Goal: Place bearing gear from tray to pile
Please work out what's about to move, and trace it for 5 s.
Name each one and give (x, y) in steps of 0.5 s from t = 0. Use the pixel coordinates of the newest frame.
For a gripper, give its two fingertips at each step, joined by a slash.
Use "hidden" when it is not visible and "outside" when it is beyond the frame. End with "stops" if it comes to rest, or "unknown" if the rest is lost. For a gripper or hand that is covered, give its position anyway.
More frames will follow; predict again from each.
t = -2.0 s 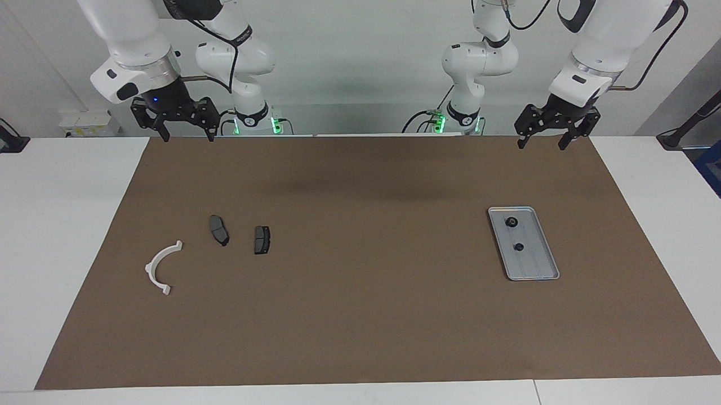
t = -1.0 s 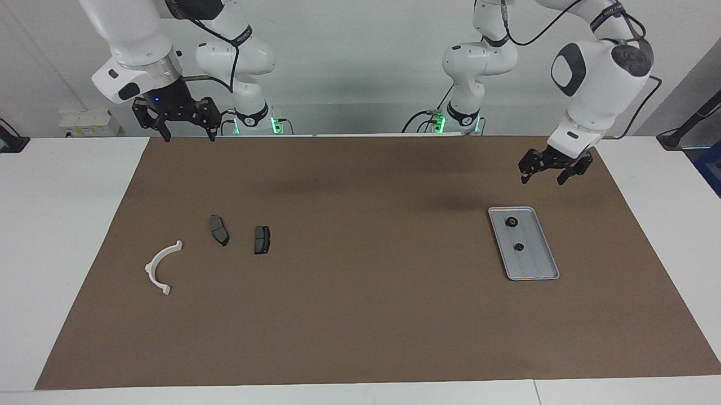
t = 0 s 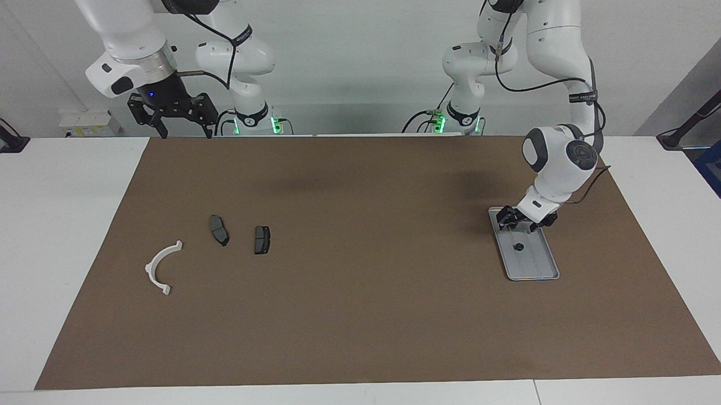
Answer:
larger black bearing gear: (511, 222) (511, 222) (511, 222) (511, 222) (513, 221) (469, 215) (397, 217) (373, 228) stops
robot's left gripper: (503, 230)/(532, 231) (501, 223)/(529, 225) (502, 223)/(528, 225) (502, 224)/(526, 225) (510, 226)/(520, 226) (495, 220)/(506, 217) (385, 215)/(395, 210) (372, 233)/(381, 228) (373, 237)/(395, 225) (485, 192)/(520, 185) (535, 237)/(570, 236)
robot's right gripper: (166, 135)/(208, 135) (164, 135)/(205, 136) (164, 135)/(205, 136) (164, 136)/(205, 136) (171, 158)/(211, 158) (177, 172)/(216, 172) (177, 172)/(216, 172) (178, 173)/(217, 173) (185, 173)/(223, 174) (259, 187)/(293, 193) (339, 202)/(366, 213)

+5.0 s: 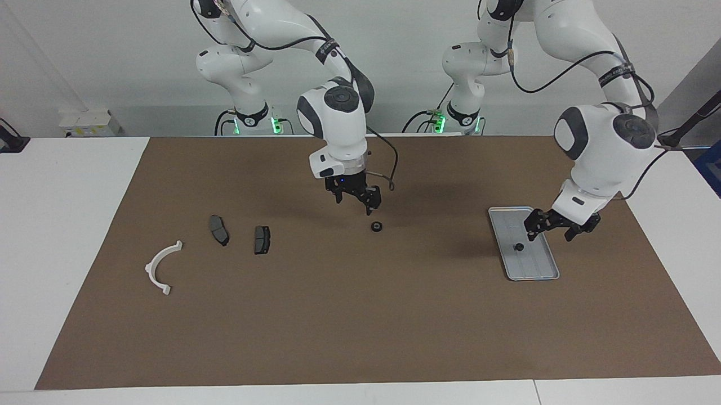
larger black bearing gear: (376, 226) (376, 226) (376, 226) (376, 226) (378, 228) (347, 231) (275, 240) (202, 263) (202, 285) (204, 292) (206, 290)
smaller black bearing gear: (518, 246) (518, 246) (518, 246) (518, 246) (518, 246) (524, 241) (494, 221) (407, 192) (384, 196) (381, 205) (375, 211)
robot's left gripper: (533, 239)/(568, 238) (514, 245)/(543, 245) (513, 242)/(541, 242) (511, 245)/(538, 244) (509, 246)/(534, 246) (517, 248)/(525, 248) (529, 210)/(538, 209) (404, 192)/(412, 190) (382, 198)/(389, 195) (377, 209)/(384, 206) (373, 213)/(379, 210)
robot's right gripper: (340, 203)/(368, 214) (369, 217)/(395, 229) (367, 224)/(392, 237) (366, 225)/(389, 237) (372, 229)/(382, 233) (352, 232)/(363, 237) (252, 230)/(266, 231) (195, 265)/(209, 262) (198, 291)/(211, 288) (199, 295)/(212, 293) (185, 289)/(220, 283)

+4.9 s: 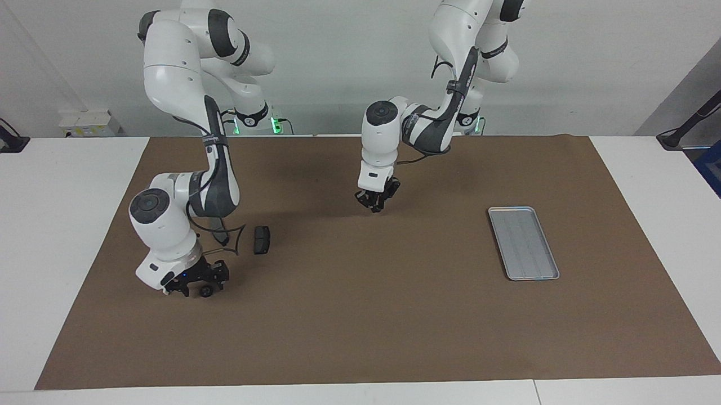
robot's left gripper: (373, 213)/(379, 210) (372, 215)/(378, 212) (372, 218)/(378, 215) (371, 221)/(377, 218) (370, 223)/(390, 215) (504, 169)/(541, 157) (545, 181)/(584, 177) (542, 170)/(581, 165) (544, 157)/(581, 152) stops
robot's right gripper: (188, 294)/(219, 288) (185, 261)/(222, 253) (200, 231)/(238, 224) (208, 227)/(246, 222) (219, 222)/(257, 219) (270, 206)/(304, 214) (337, 203)/(364, 216) (366, 208)/(391, 221) (367, 213)/(390, 226) (374, 220)/(382, 224) (370, 221)/(376, 224)

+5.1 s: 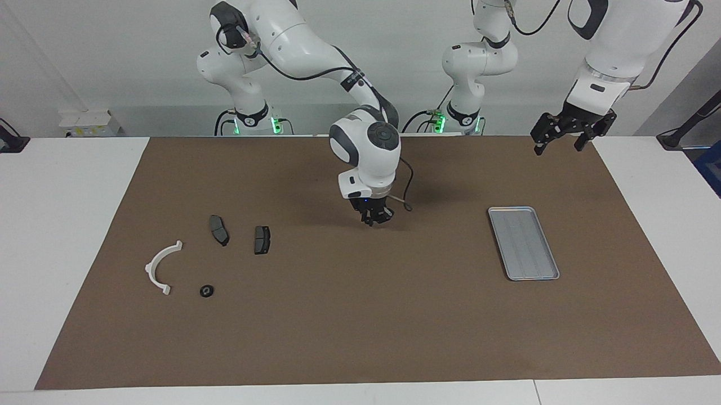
smaller black bearing gear: (373, 223) (282, 242) (237, 269) (235, 279) stops
robot's right gripper: (364, 221)/(370, 225) (270, 243)/(278, 245) (231, 270)/(239, 270) (232, 282)/(240, 282) (223, 281)/(247, 281) (211, 274)/(246, 273) (200, 261)/(236, 262) (184, 178)/(223, 179) (182, 134)/(222, 135) (178, 139)/(218, 140) (176, 139)/(216, 141)

